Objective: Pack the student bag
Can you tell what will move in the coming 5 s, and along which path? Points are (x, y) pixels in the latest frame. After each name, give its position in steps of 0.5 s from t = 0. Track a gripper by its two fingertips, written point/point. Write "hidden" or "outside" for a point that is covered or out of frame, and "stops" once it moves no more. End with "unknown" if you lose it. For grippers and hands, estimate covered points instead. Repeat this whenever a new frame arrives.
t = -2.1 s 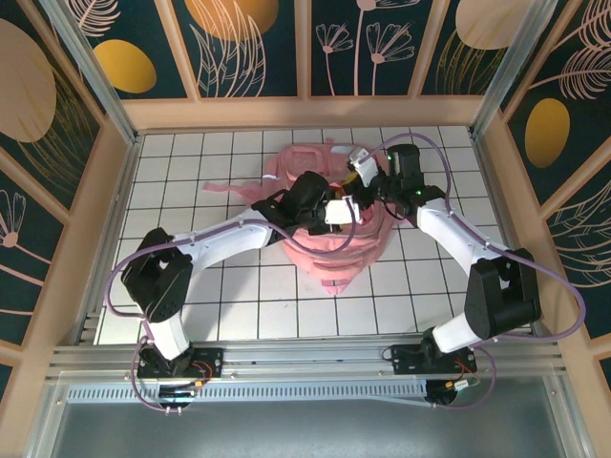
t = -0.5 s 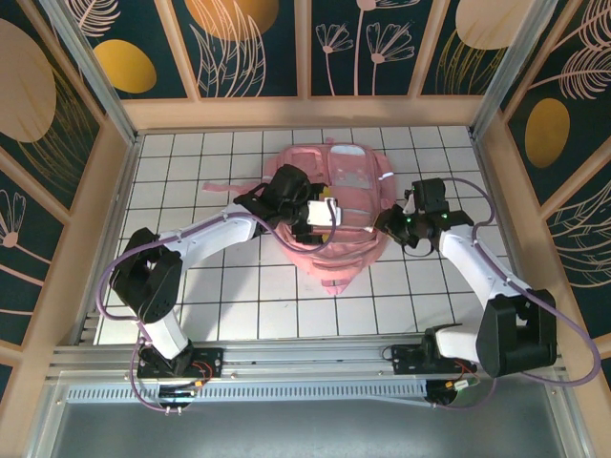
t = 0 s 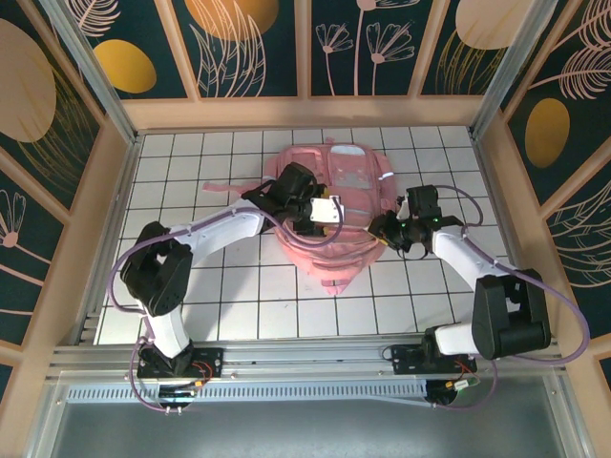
white marker with red cap: (347, 225) (348, 217) (342, 210) (343, 207) (341, 204) hidden hidden hidden hidden hidden hidden
robot's left gripper: (326, 198)/(326, 226) (332, 205)/(332, 205) (331, 194)/(331, 195) (333, 188)/(334, 189) (333, 188)/(333, 188) (284, 166)/(307, 183) (268, 201)/(277, 208) (275, 195)/(278, 211) (287, 193)/(287, 206) (289, 205)/(287, 218) (286, 219)/(285, 221)
robot's right gripper: (370, 231)/(377, 236) (369, 225)/(372, 227) (359, 218)/(362, 219) (373, 207)/(379, 209) (362, 208)/(362, 208) (365, 210)/(374, 210) (323, 181)/(338, 180) (330, 180)/(344, 182) (342, 191)/(355, 193) (346, 197)/(358, 199) (343, 198)/(355, 199)

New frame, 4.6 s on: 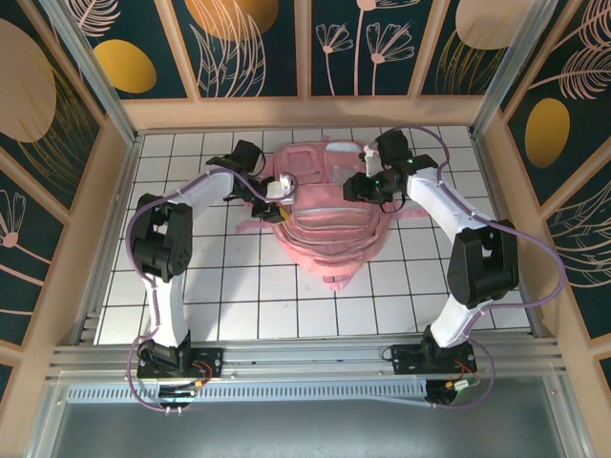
robot's left gripper: (289, 205)/(288, 218) (286, 218)/(286, 220) (294, 218)/(293, 226) (292, 218)/(292, 218) (294, 217)/(294, 217) (292, 224)/(292, 224) (290, 228)/(290, 228) (290, 231)/(290, 231) (288, 236)/(288, 236) (311, 245)/(312, 246) (346, 253)/(346, 281)
robot's right gripper: (345, 197)/(358, 198) (343, 198)/(355, 200) (335, 202)/(347, 203) (331, 205)/(346, 206) (343, 238)/(351, 218) (313, 174)/(329, 170) (286, 203)/(304, 203) (290, 214)/(301, 214) (289, 213)/(290, 213) (287, 211)/(287, 211) (286, 205)/(293, 208)

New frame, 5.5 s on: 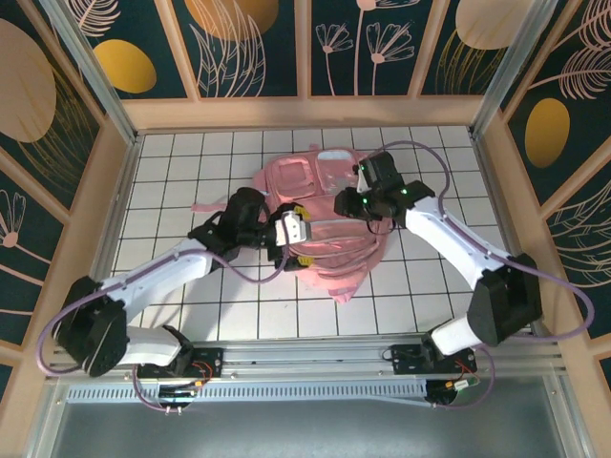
pink backpack: (323, 217) (324, 216) (324, 215) (324, 211) (324, 212) (324, 212) (322, 214) (321, 216) (317, 218) (313, 219) (303, 221)
robot's left gripper: (309, 220)/(312, 258) (309, 231)/(305, 252) (309, 233)/(309, 238) (312, 225)/(312, 225) (316, 225)/(316, 226) (315, 225)/(315, 225) (309, 227)/(309, 227) (287, 227)/(287, 230) (313, 221)/(313, 240) (314, 232)/(314, 232) (304, 235)/(304, 235)
robot's right gripper: (337, 207)/(347, 209) (342, 235)/(352, 235) (340, 234)/(351, 233) (334, 244)/(344, 238) (333, 236)/(343, 231) (332, 231)/(332, 231) (357, 233)/(357, 233) (361, 234)/(361, 234) (340, 241)/(340, 241) (347, 238)/(347, 238) (346, 229)/(346, 229)

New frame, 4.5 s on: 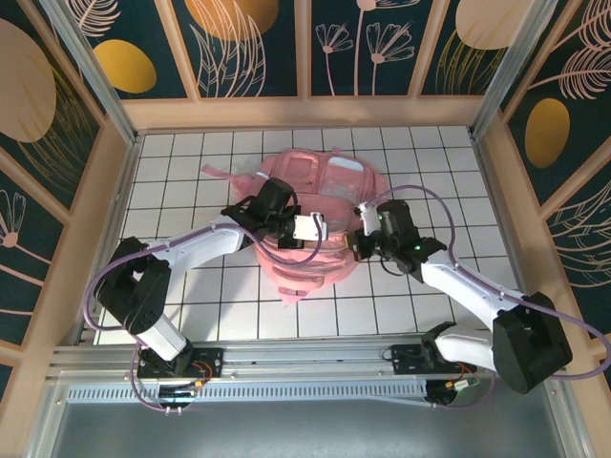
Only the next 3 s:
pink backpack: (313, 219) (303, 221) (295, 226) stops
robot's left gripper: (314, 232)/(314, 232) (304, 235)/(304, 235) (296, 226)/(298, 246) (203, 176)/(239, 190) (168, 224)/(203, 222) (167, 212)/(202, 208) (167, 211)/(201, 208)
robot's right gripper: (348, 238)/(348, 238) (345, 229)/(346, 229) (374, 211)/(386, 210) (402, 203)/(437, 206) (403, 220)/(436, 221) (414, 203)/(446, 206) (409, 206)/(440, 208)

